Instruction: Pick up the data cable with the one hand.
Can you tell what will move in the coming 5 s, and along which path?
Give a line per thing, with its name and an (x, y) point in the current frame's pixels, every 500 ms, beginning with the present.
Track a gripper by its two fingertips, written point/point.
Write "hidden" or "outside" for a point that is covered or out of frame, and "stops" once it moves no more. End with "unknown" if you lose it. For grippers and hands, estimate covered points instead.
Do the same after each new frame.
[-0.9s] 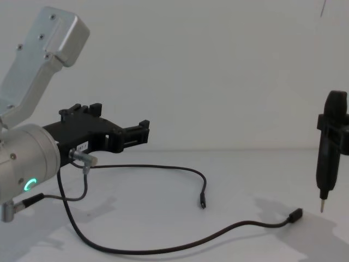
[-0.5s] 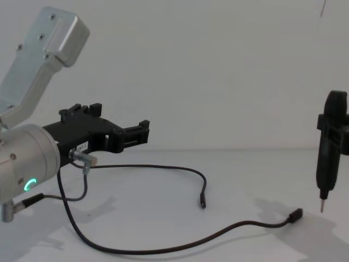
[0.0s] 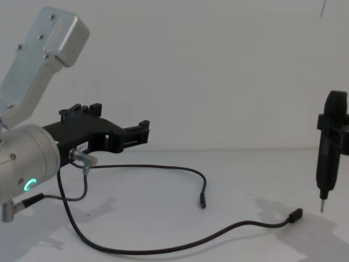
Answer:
left gripper: (145, 131)/(97, 111) (145, 131)/(97, 111) (148, 131)/(101, 111) (160, 134)/(115, 112) (186, 146)/(145, 119) (220, 178)/(181, 151) (242, 219)/(203, 191) (248, 230)/(215, 204) (246, 230)/(227, 216) (239, 226)/(234, 221) (238, 224)/(235, 220)

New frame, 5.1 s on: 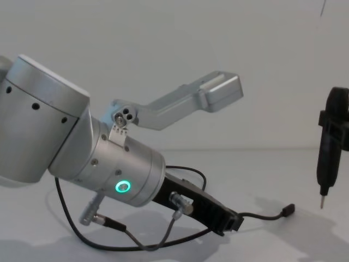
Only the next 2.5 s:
black data cable: (152, 208) (149, 203) (148, 199) stops
black voltage tester pen: (332, 142) (335, 107) (335, 85) (330, 89) (323, 102) (316, 112)
left gripper: (238, 223)/(236, 220) (231, 208)/(228, 204) (227, 198)/(224, 193) (225, 194)/(222, 189) stops
right gripper: (330, 126)/(322, 118) (337, 87)/(329, 80) (340, 63)/(332, 58) (334, 68)/(327, 63) (327, 81)/(320, 76) (320, 91)/(313, 87)

